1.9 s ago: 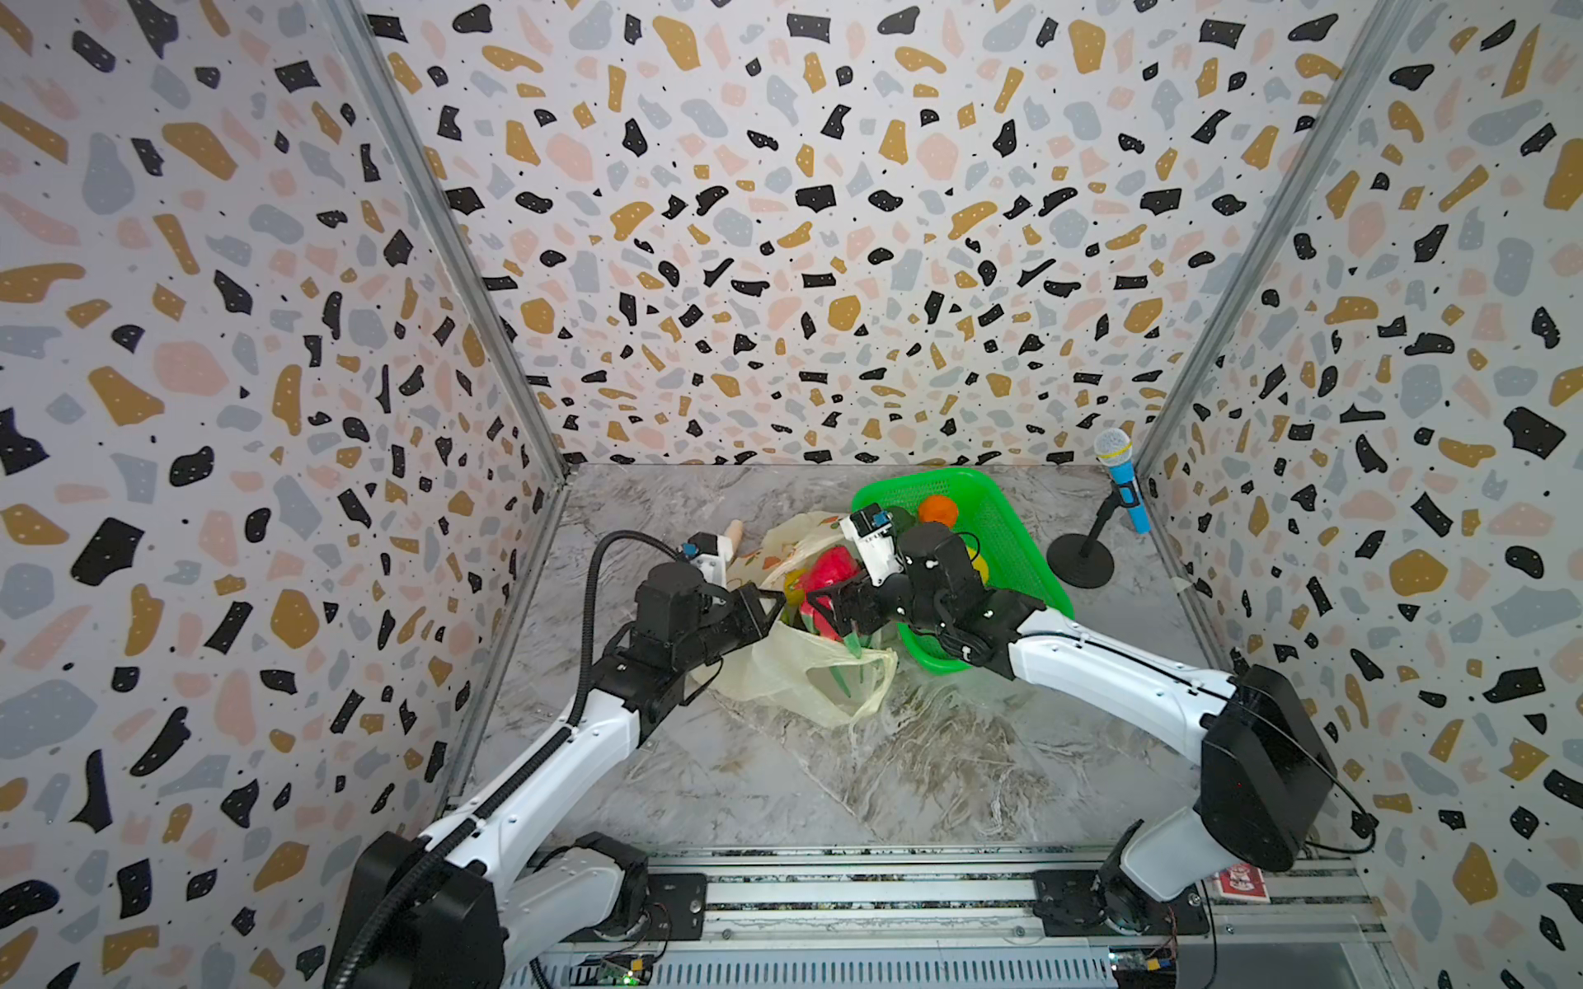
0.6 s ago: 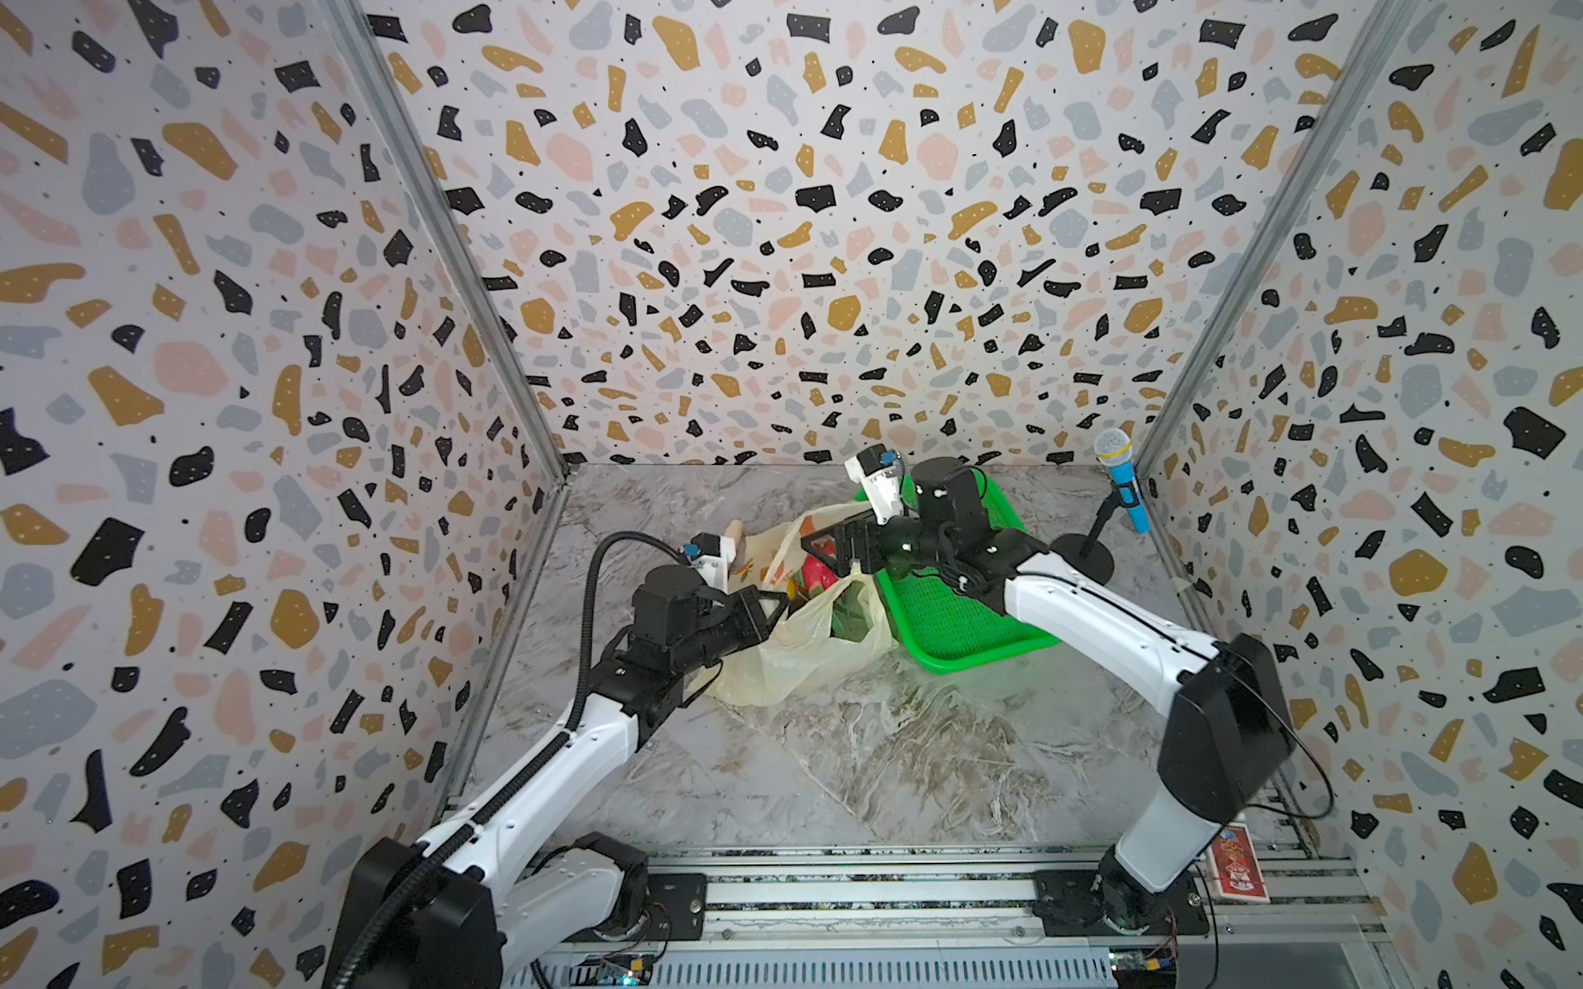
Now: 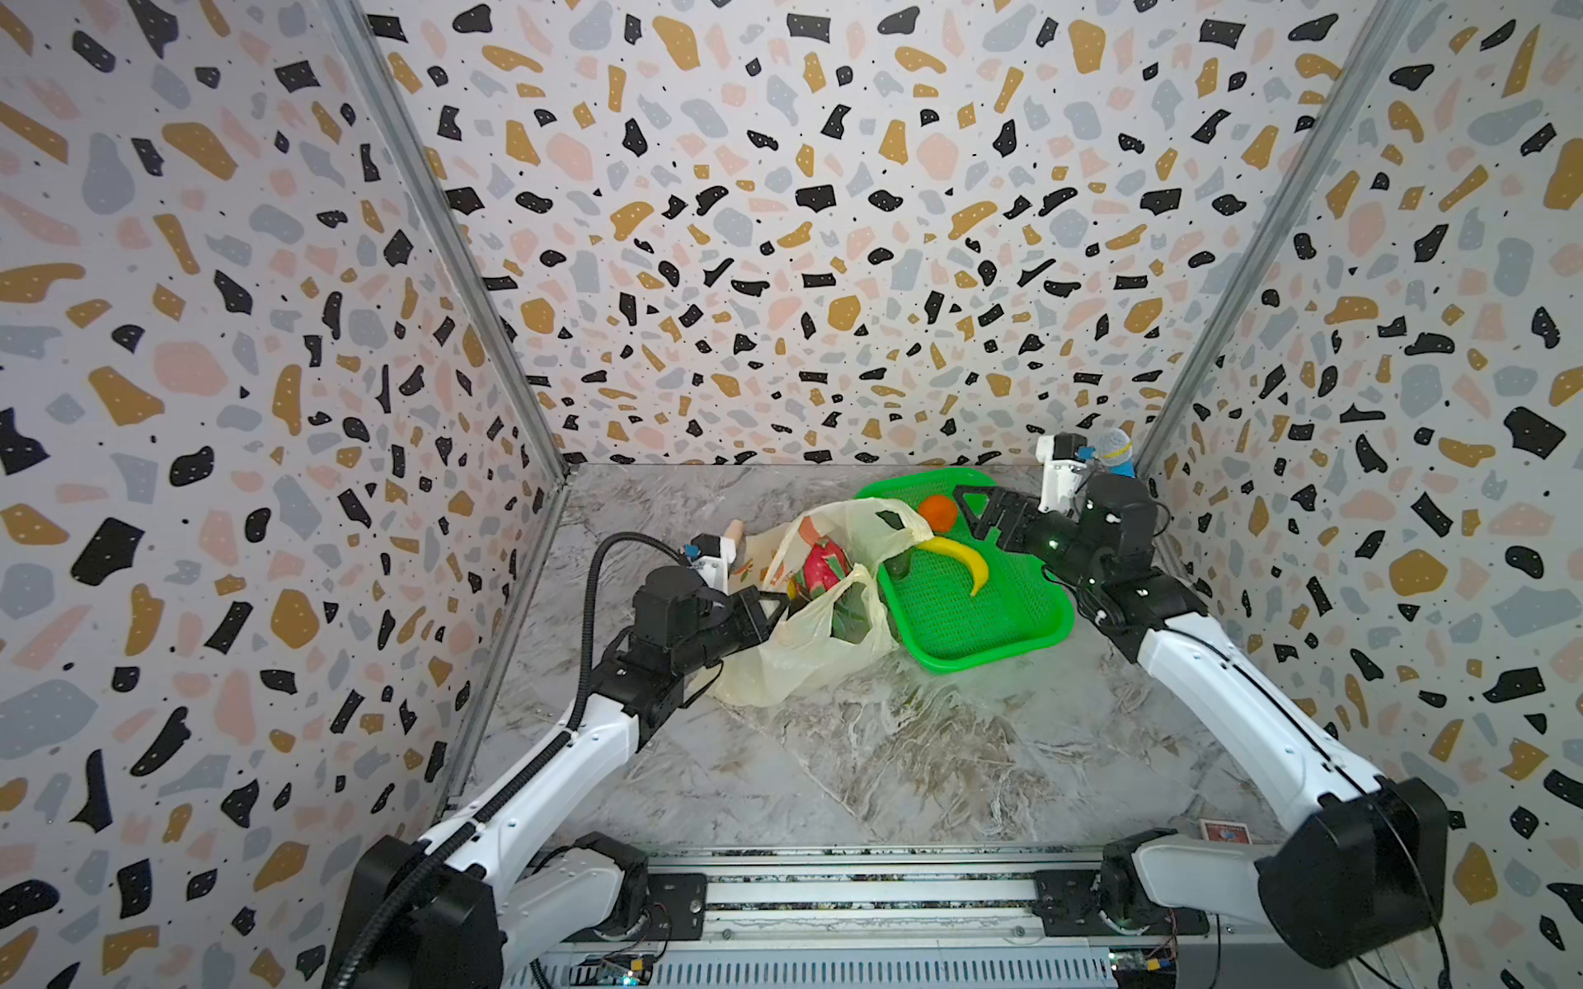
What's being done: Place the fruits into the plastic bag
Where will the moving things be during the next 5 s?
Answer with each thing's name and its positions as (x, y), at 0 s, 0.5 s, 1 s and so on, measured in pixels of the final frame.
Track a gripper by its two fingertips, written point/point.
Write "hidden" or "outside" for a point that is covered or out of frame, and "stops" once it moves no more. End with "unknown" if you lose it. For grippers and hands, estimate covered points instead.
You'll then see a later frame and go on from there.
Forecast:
yellow banana: (960, 559) (960, 559) (956, 550) (941, 497) (870, 517) (829, 584) (829, 576) (829, 564) (834, 562) (831, 576) (808, 596)
orange: (937, 512) (937, 512) (957, 517) hidden (974, 541) stops
green avocado: (895, 561) (895, 561) (908, 558) (926, 555) hidden hidden hidden hidden hidden hidden (935, 551)
right gripper: (957, 490)/(974, 534) (942, 517)/(947, 546) (962, 540)/(961, 568) (953, 518)/(960, 548) (885, 544)/(900, 575) (850, 606)/(865, 632) (851, 599)/(864, 626) (851, 584)/(861, 613) (861, 585)/(868, 614) (862, 597)/(868, 627) (830, 598)/(843, 631)

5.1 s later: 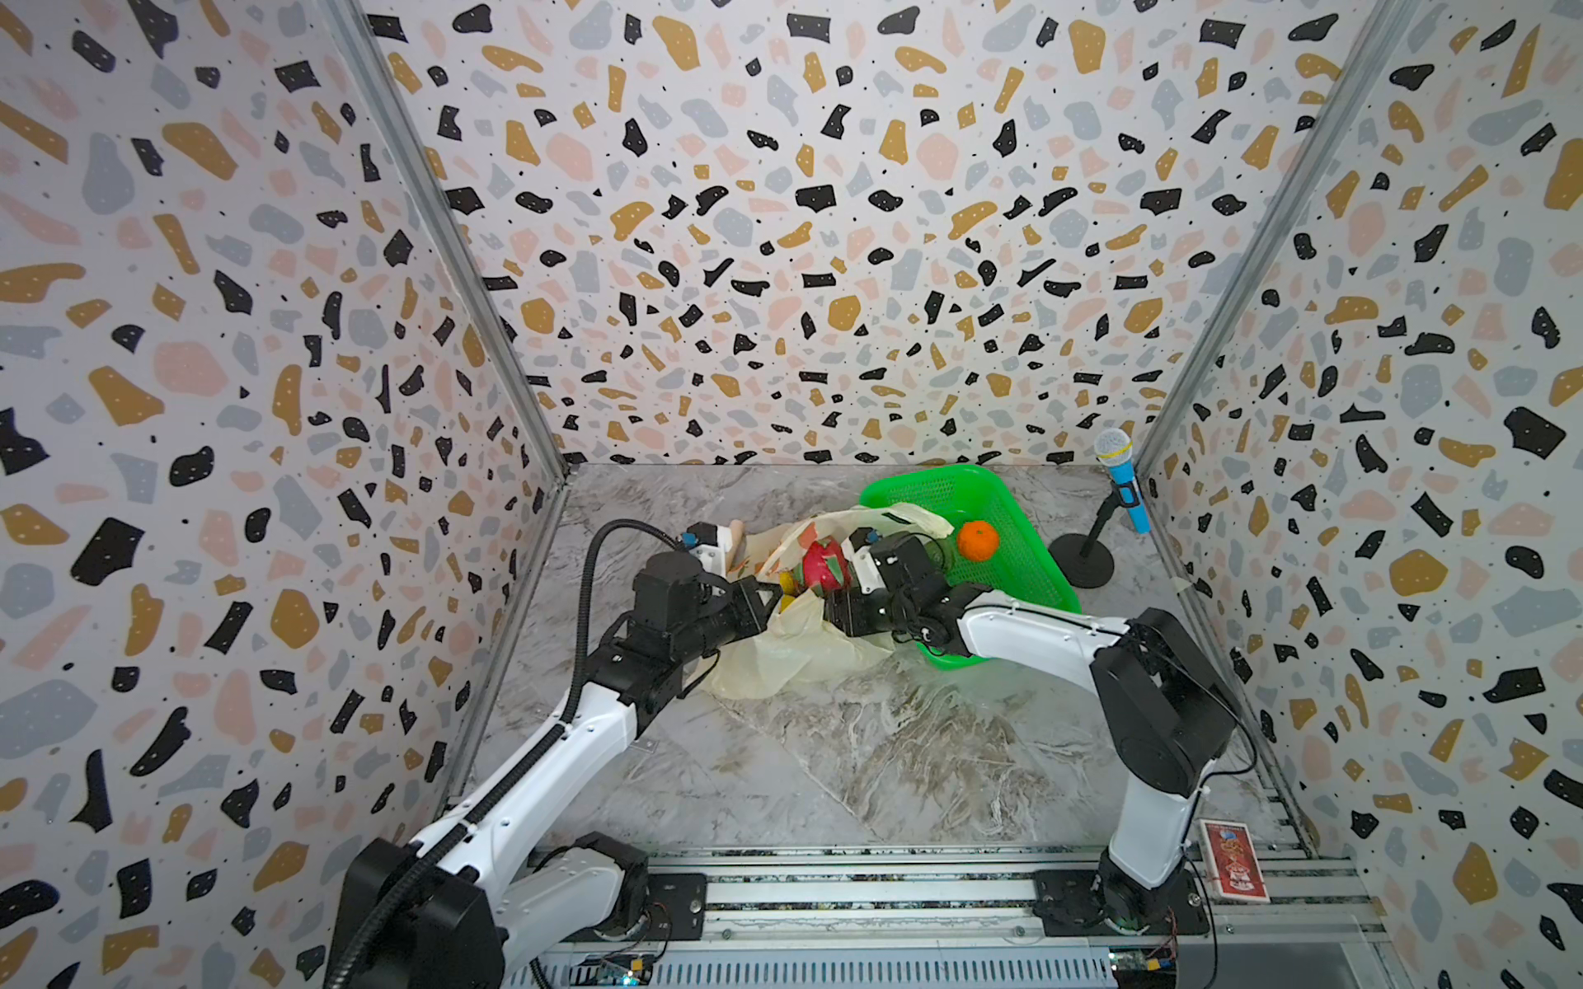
translucent plastic bag: (801, 608) (804, 606) (821, 602) (838, 601) (835, 602) (834, 603) stops
green avocado: (935, 551) (935, 551) (935, 551) (935, 551) hidden hidden (935, 551) (935, 551) (937, 550) (965, 507) (841, 512)
right gripper: (824, 596)/(839, 630) (834, 640)/(848, 680) (910, 603)/(924, 636) (944, 568)/(960, 602) (912, 546)/(930, 579) (900, 525)/(920, 557) (955, 510)/(973, 543) (935, 527)/(937, 561) (930, 534)/(932, 565) (950, 497)/(960, 532) (826, 524)/(851, 549)

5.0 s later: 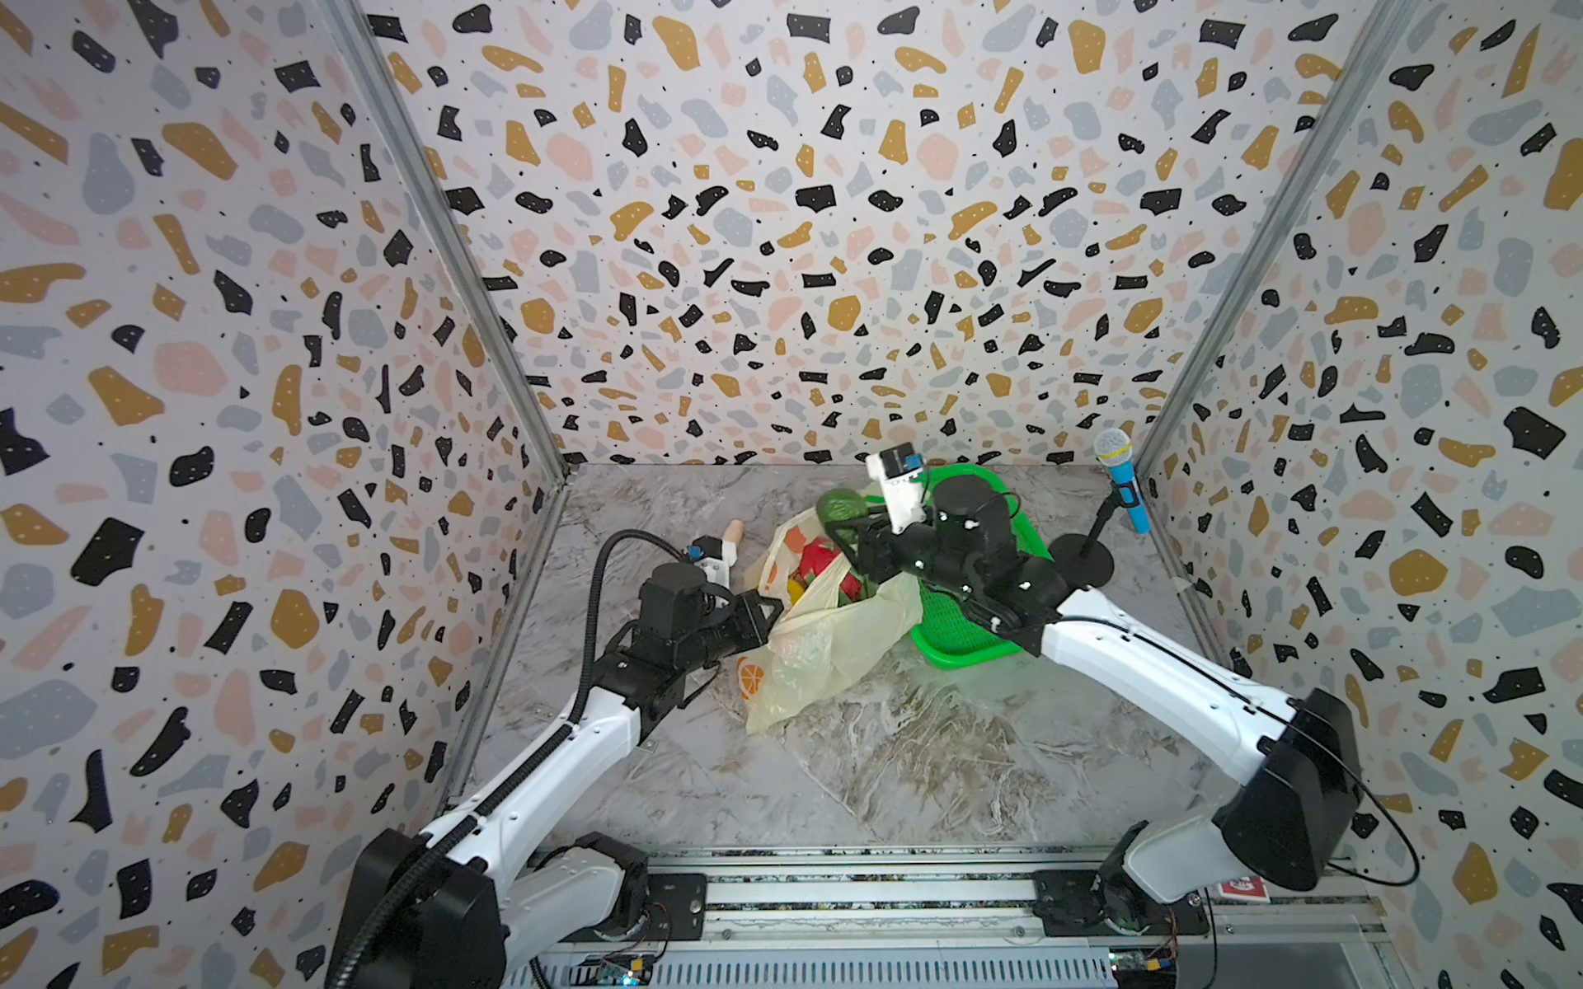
green avocado: (841, 512) (814, 561) (826, 565) (839, 569) stops
right gripper: (826, 524)/(851, 549) (804, 576)/(829, 601) (860, 529)/(881, 563) (916, 481)/(933, 525) (953, 464)/(963, 509) (961, 494)/(960, 526) (952, 518)/(947, 546) (958, 507)/(955, 539) (952, 479)/(956, 518) (949, 490)/(950, 526) (946, 501)/(944, 534)

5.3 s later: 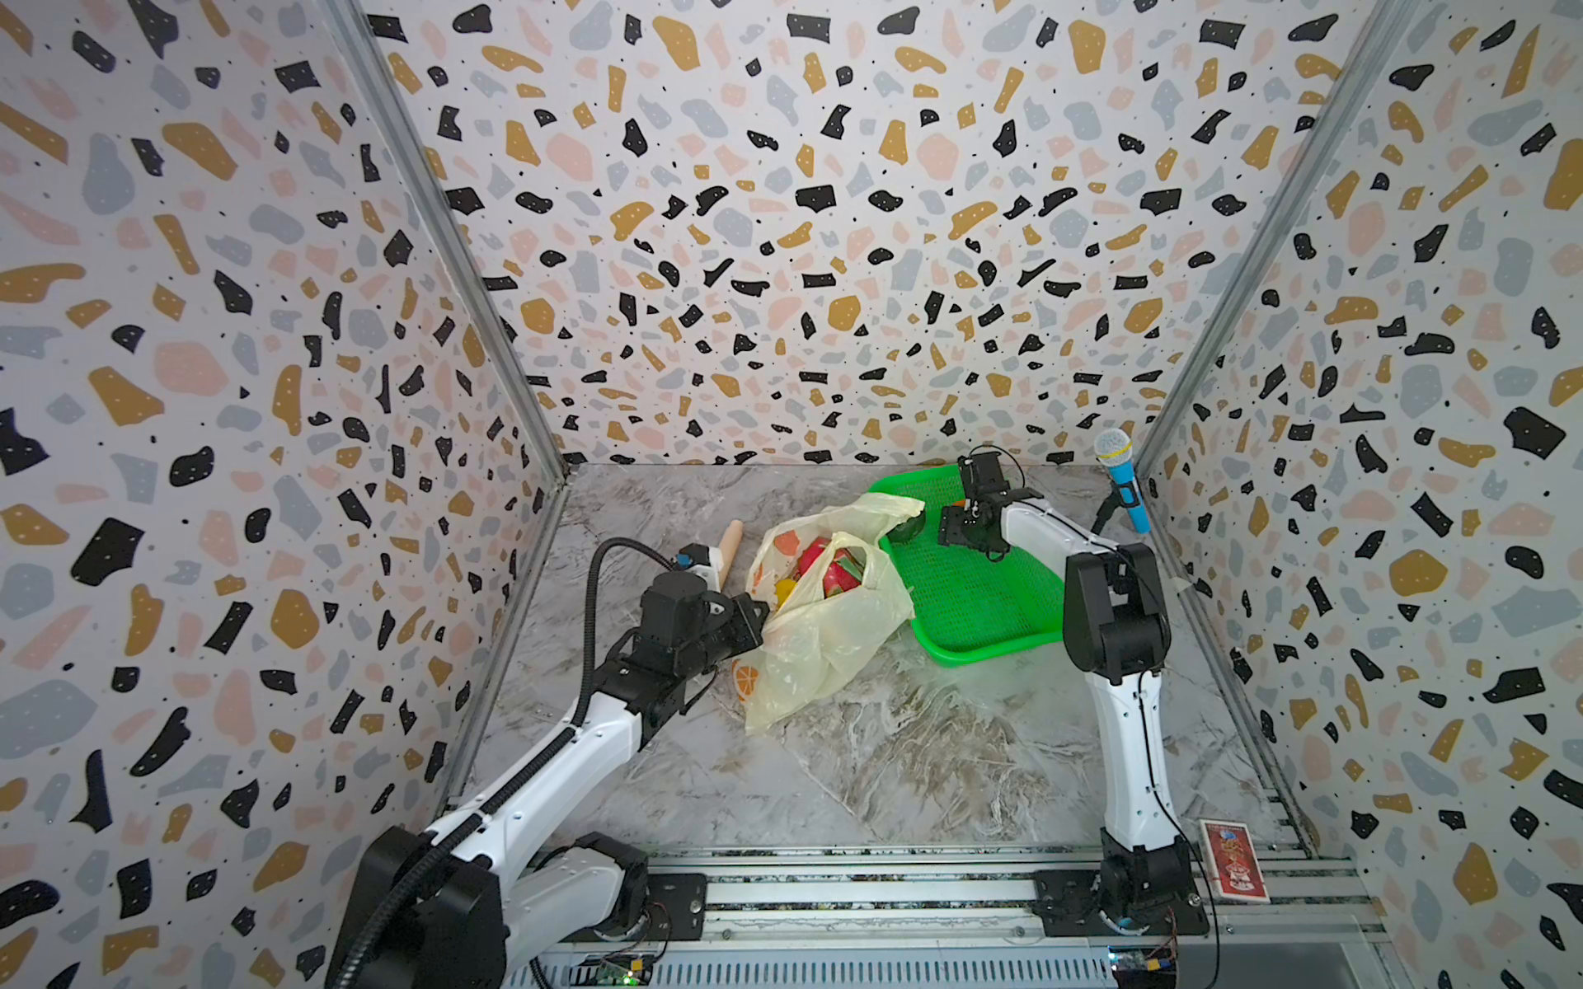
orange: (960, 517) (959, 510) (958, 502) (856, 540) (811, 568) (784, 591) stops
green avocado: (846, 571) (846, 571) (846, 571) hidden hidden hidden (846, 608) stops
right gripper: (945, 507)/(940, 539) (943, 506)/(946, 537) (941, 505)/(952, 535) (841, 547)/(864, 577) (810, 571)/(834, 601) (799, 588)/(824, 618) (846, 595)/(871, 626) (927, 535)/(948, 563) (922, 494)/(930, 523) (907, 501)/(910, 528) (920, 511)/(923, 539)

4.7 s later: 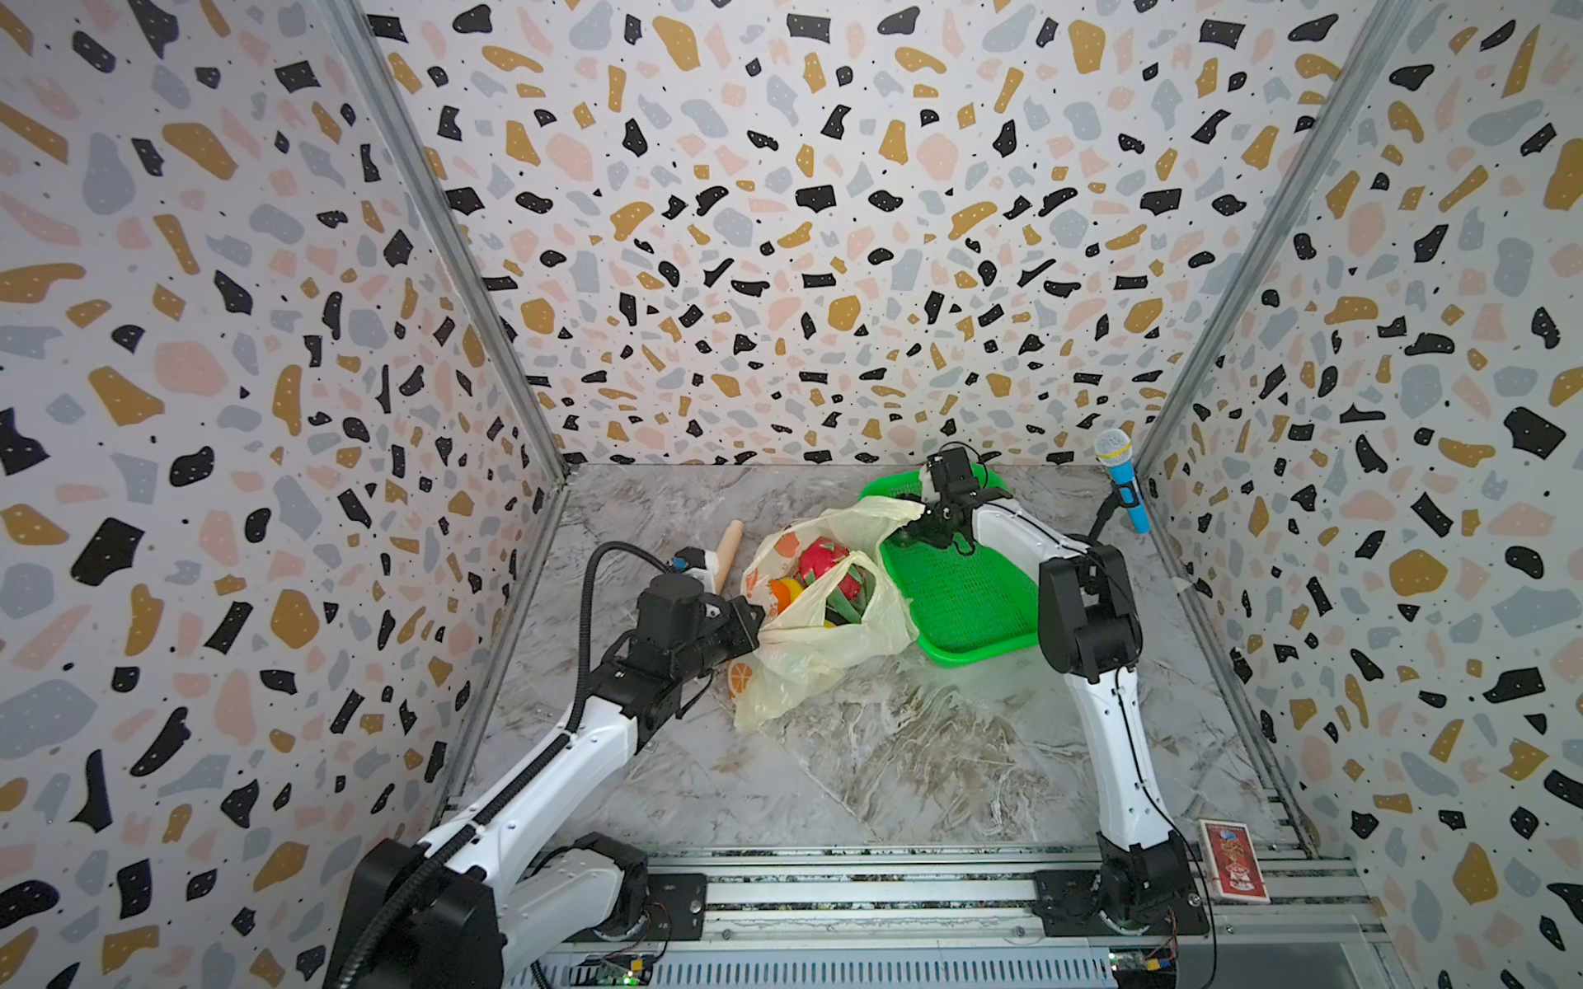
translucent plastic bag: (821, 611) (821, 611) (821, 611) (819, 612) (811, 617) (804, 618) (792, 623) (789, 626) (789, 626) (789, 626) (779, 603)
yellow banana: (811, 616) (811, 616) (811, 616) (811, 616) hidden (801, 603) (797, 601) (787, 601) (787, 601) (782, 601) hidden
orange: (782, 593) (782, 593) (782, 593) (776, 593) (769, 595) (765, 596) (784, 598) (782, 598) (782, 598) (769, 593) (747, 571)
dark green avocado: (908, 524) (942, 519) (856, 524) (801, 547) (777, 577) (801, 592) hidden hidden hidden hidden hidden
left gripper: (764, 606)/(759, 616) (764, 606)/(759, 616) (762, 603)/(757, 613) (760, 602)/(755, 611) (745, 606)/(743, 618) (736, 610)/(738, 622) (721, 611)/(726, 623) stops
right gripper: (905, 514)/(908, 539) (930, 509)/(933, 539) (839, 532)/(861, 559) (784, 547)/(804, 576) (753, 571)/(769, 606) (801, 578)/(825, 613) (871, 607)/(896, 638) (863, 613)/(893, 635) (853, 591)/(878, 635) (848, 608)/(863, 621) (836, 579)/(846, 588)

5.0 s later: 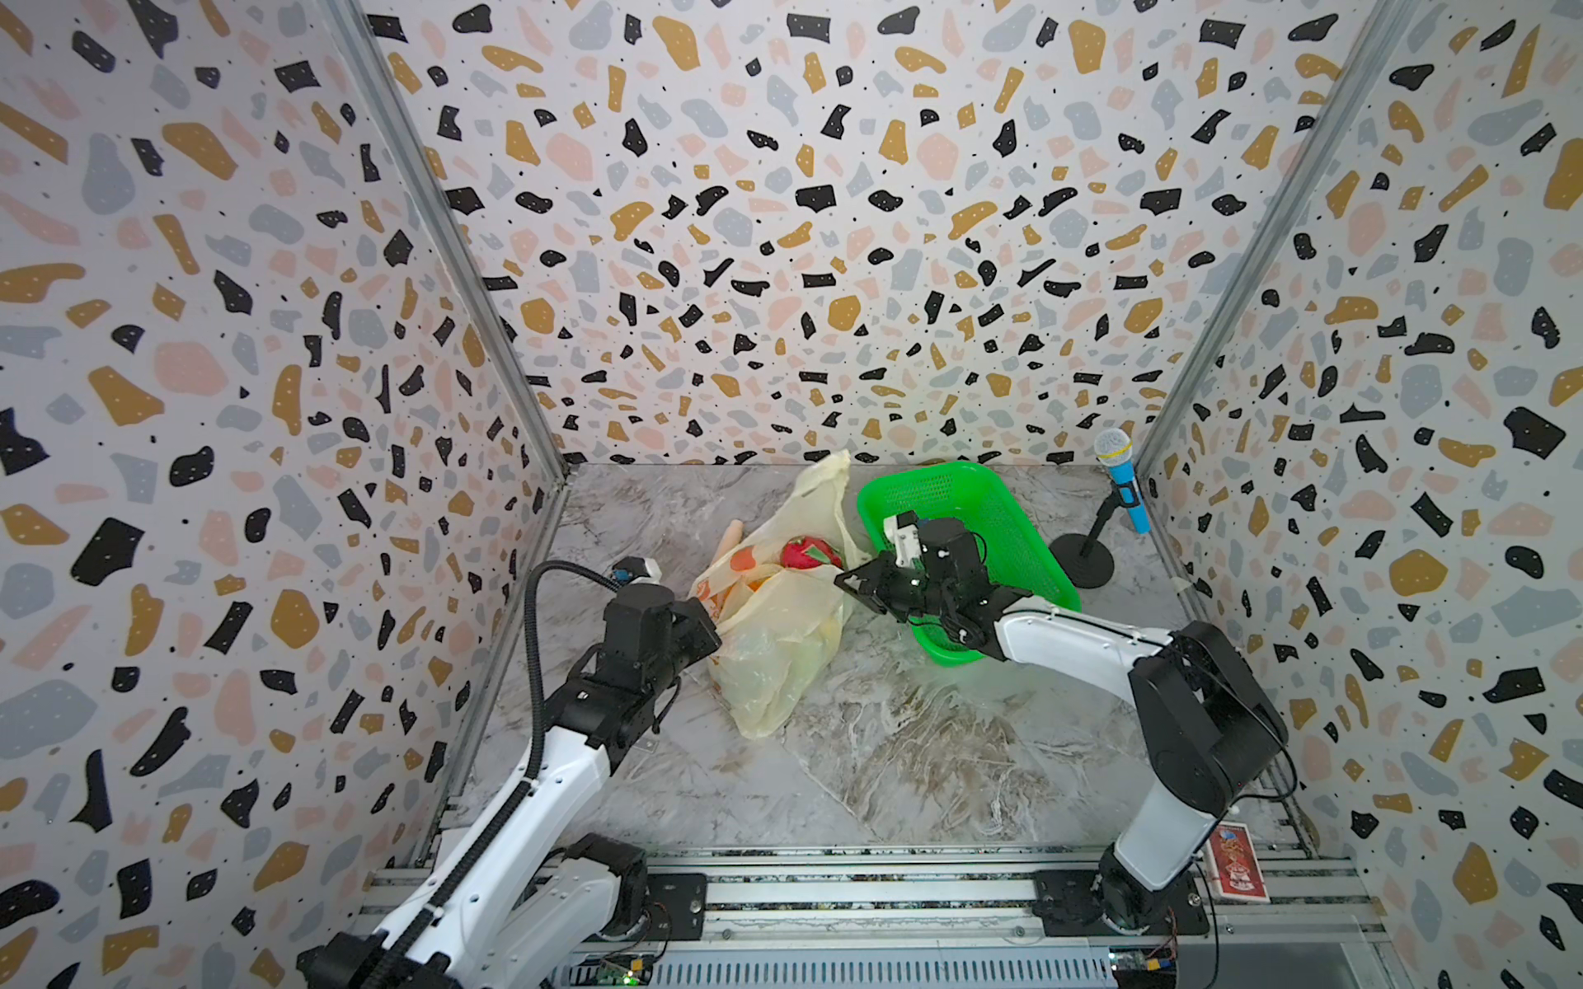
translucent plastic bag: (779, 603) (796, 611) (836, 633) stops
pink dragon fruit: (809, 559) (801, 574) (846, 591) stops
orange: (747, 571) hidden (787, 621) stops
left gripper: (712, 613)/(717, 626) (727, 613)/(730, 623) (772, 616)/(769, 628) (711, 583)/(724, 608) (682, 574)/(704, 606) (636, 573)/(672, 585) (544, 640)/(592, 626) (533, 647)/(580, 632) (558, 632)/(626, 609) (566, 628)/(637, 601) (566, 628)/(638, 601)
right gripper: (836, 579)/(846, 588) (873, 539)/(878, 551) (918, 574)/(925, 584) (916, 554)/(933, 585) (922, 540)/(944, 584) (1028, 573)/(1022, 609) (1054, 601)/(1039, 641) (1047, 593)/(1039, 641) stops

